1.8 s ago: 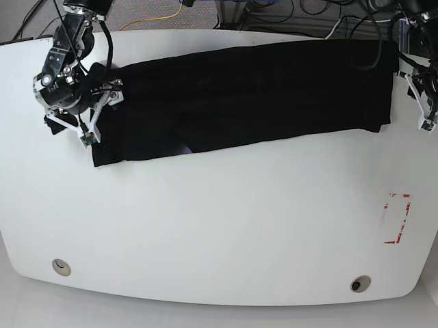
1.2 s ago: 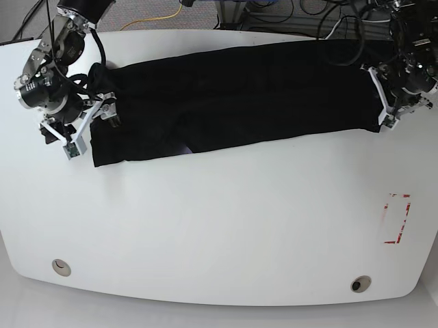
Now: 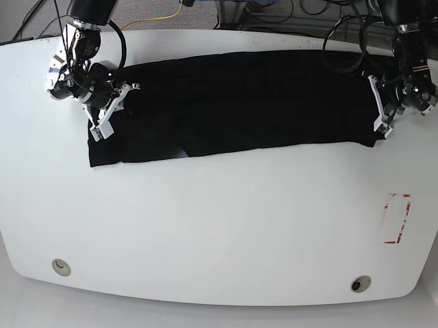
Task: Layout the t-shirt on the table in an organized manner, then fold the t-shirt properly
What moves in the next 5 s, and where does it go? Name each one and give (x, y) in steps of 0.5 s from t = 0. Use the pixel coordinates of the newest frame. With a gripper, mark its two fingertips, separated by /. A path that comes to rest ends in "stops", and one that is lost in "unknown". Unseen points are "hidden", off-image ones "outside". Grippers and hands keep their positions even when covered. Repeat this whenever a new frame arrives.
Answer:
black t-shirt: (240, 106) (231, 118) (229, 118) (229, 118) (229, 118) (229, 118) (229, 118) (229, 118) (230, 118) (233, 116) (233, 115)
robot's left gripper: (375, 104)/(373, 103) (365, 130)/(363, 129) (371, 137)/(368, 135) (391, 176)/(375, 167) (365, 181)/(349, 175) (355, 173)/(340, 168) (347, 170)/(345, 170) (351, 172)/(350, 172) (368, 166)/(367, 166) (374, 138)/(373, 138) (404, 146)/(387, 137)
robot's right gripper: (138, 112)/(135, 113) (129, 113)/(127, 114) (123, 119)/(120, 119) stops

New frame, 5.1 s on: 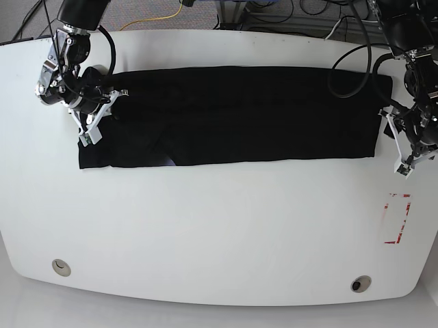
black t-shirt: (233, 115) (233, 115) (233, 115) (233, 115) (233, 115) (234, 115) (227, 117) (206, 123) (194, 126) (188, 126) (184, 126)
robot's left gripper: (408, 148)/(391, 138) (420, 151)/(399, 142) (397, 131)/(379, 127) (379, 130)/(361, 126) (357, 131)/(346, 128) (350, 127)/(348, 126) (350, 149)/(348, 148) (299, 150)/(297, 149) (258, 154)/(256, 153) (241, 159)/(240, 158) (225, 156)/(223, 154)

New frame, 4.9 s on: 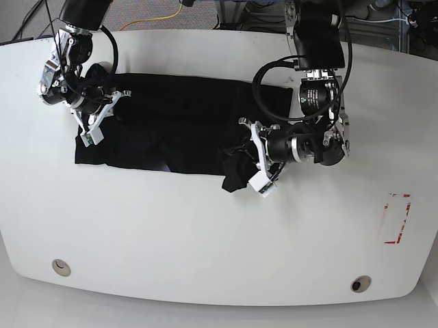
robot's left gripper: (226, 155)/(224, 153) (223, 159)/(214, 151) (216, 173)/(207, 163) (268, 168)/(262, 164) (266, 154)/(264, 153) (260, 136)/(258, 135) (219, 115)/(218, 113) (224, 144)/(222, 142) (266, 154)/(264, 152) (270, 144)/(268, 143) (248, 133)/(246, 130)
robot's right gripper: (127, 119)/(124, 119) (127, 119)/(124, 119) (134, 119)/(131, 120) (137, 119)/(134, 120) stops

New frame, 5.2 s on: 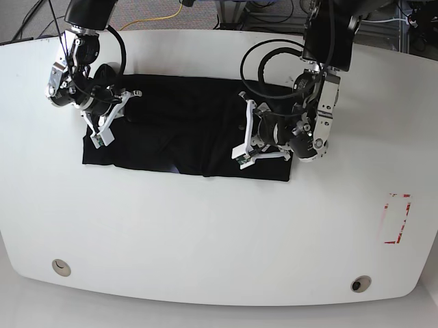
robot's left gripper: (238, 129)/(236, 127) (207, 125)/(205, 123) (229, 155)/(228, 153) (253, 149)/(251, 148) (241, 133)/(240, 132) (210, 118)/(209, 117) (223, 144)/(221, 142) (266, 156)/(264, 154) (261, 140)/(259, 139) (256, 133)/(254, 131) (242, 122)/(240, 121)

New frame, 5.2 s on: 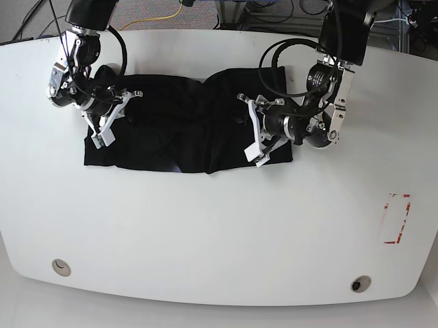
black t-shirt: (190, 121) (190, 122) (191, 122) (191, 122) (191, 122) (193, 122) (206, 126) (216, 130) (218, 131) (216, 131) (211, 129)
robot's left gripper: (234, 122)/(232, 121) (221, 130)/(220, 129) (178, 135)/(176, 133) (230, 144)/(228, 142) (266, 134)/(264, 132) (279, 123)/(277, 122) (292, 134)/(291, 132) (312, 146)/(310, 144) (286, 160)/(284, 158) (256, 150)/(254, 148) (229, 134)/(227, 132)

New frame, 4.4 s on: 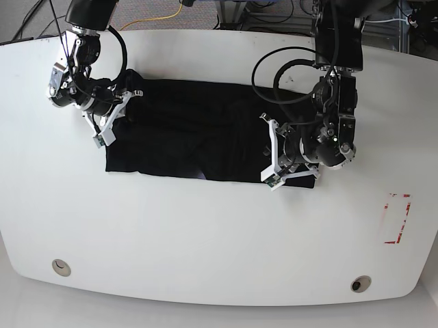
black t-shirt: (218, 131) (213, 130) (207, 128) (211, 128) (217, 128) (217, 128) (217, 128) (217, 128) (217, 128) (220, 128) (222, 128)
robot's left gripper: (263, 155)/(262, 153) (239, 137)/(237, 135) (238, 139)/(236, 136) (281, 142)/(279, 140) (292, 148)/(291, 146) (302, 176)/(300, 174) (328, 148)/(326, 147) (323, 152)/(321, 152) (302, 142)/(300, 141) (310, 143)/(308, 143) (312, 143)/(310, 143)
robot's right gripper: (139, 120)/(136, 120) (139, 120)/(136, 120) (139, 120)/(136, 121) (139, 120)/(136, 121) (138, 120)/(136, 121) (137, 133)/(127, 137) (142, 144)/(122, 152) (139, 157)/(105, 168) (121, 167)/(88, 175) (110, 162)/(81, 161) (121, 150)/(102, 144)

